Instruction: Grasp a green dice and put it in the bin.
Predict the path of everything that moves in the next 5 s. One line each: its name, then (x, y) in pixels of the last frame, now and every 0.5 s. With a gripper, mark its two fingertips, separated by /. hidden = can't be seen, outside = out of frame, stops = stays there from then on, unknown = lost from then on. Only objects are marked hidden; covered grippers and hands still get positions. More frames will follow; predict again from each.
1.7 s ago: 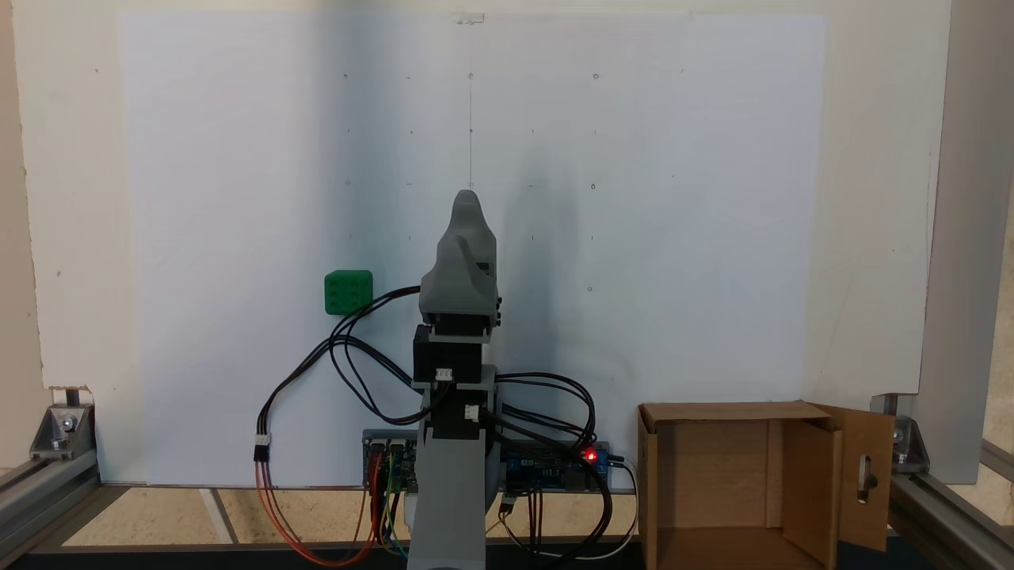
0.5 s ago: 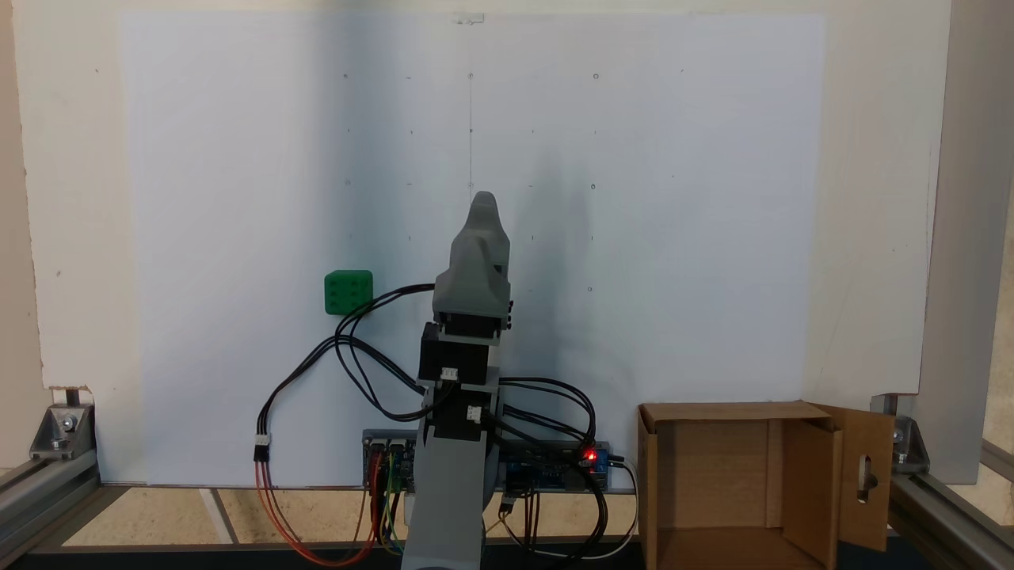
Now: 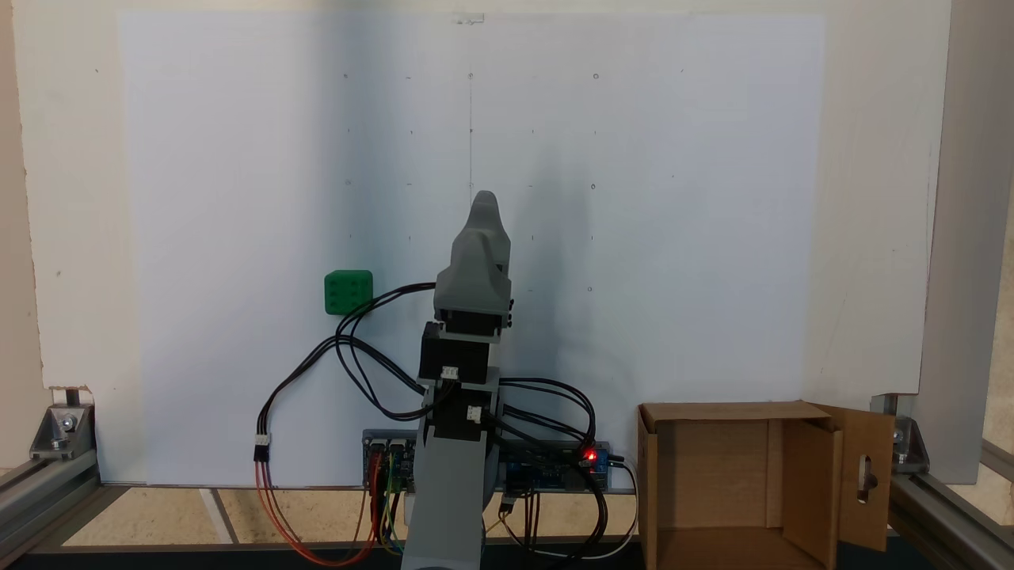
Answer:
grey robot gripper: (485, 193)/(482, 231) (459, 171)/(457, 184) (425, 164)/(423, 155) (375, 223)/(371, 206) (351, 291)/(341, 253) (344, 307)/(331, 256) (345, 309)/(335, 253) (345, 310)/(339, 249) (334, 314)/(330, 253) stops

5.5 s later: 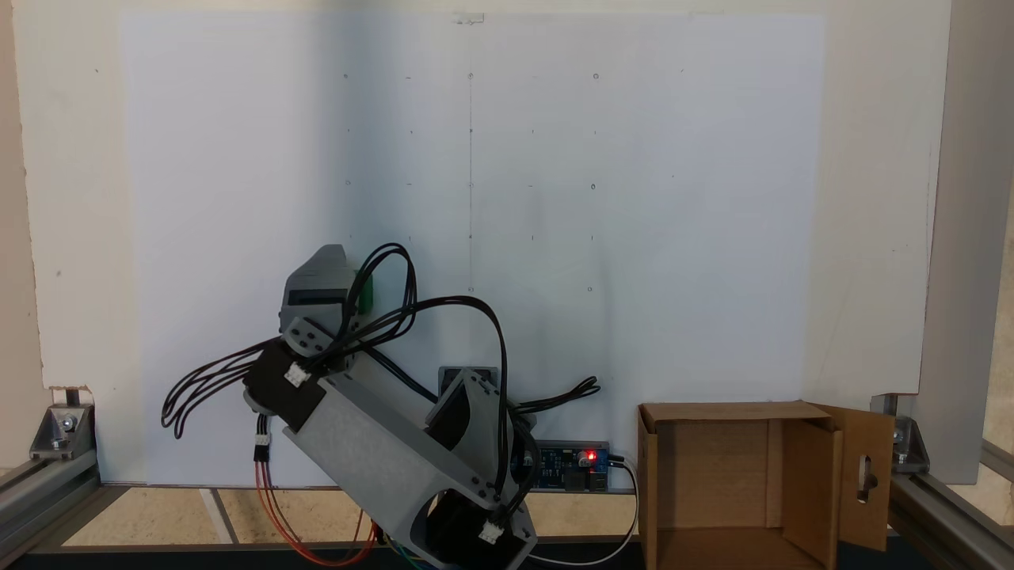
green dice: (349, 291) (349, 291) (349, 291) (349, 291) hidden hidden hidden hidden hidden (694, 355) (755, 474)
grey robot gripper: (337, 312)/(334, 247) (339, 313)/(338, 246) (341, 313)/(341, 244) (343, 313)/(344, 241) (345, 312)/(349, 241) (353, 308)/(361, 242) (367, 301)/(375, 242) (380, 294)/(390, 242) (514, 299)/(536, 259) (679, 370)/(718, 351) (735, 477)/(781, 480)

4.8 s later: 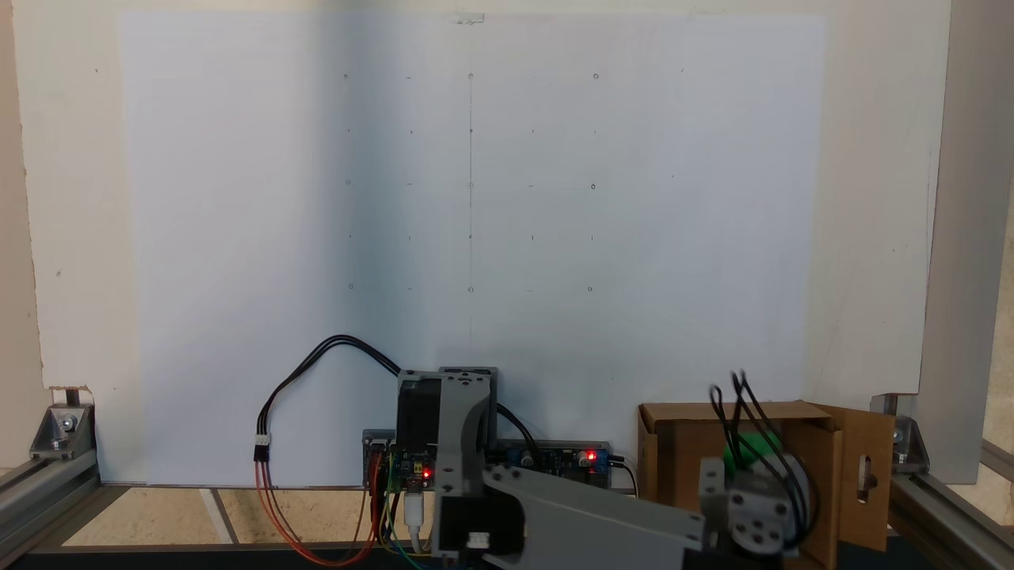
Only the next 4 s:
green dice: (753, 459) (759, 496) (729, 489) stops
grey robot gripper: (732, 464)/(780, 464) (738, 497)/(784, 505) (800, 518)/(879, 513) (671, 245)/(691, 235) (553, 174)/(556, 164) (437, 154)/(436, 146) (437, 171)/(433, 176) (466, 182)/(453, 222) (466, 191)/(457, 235)

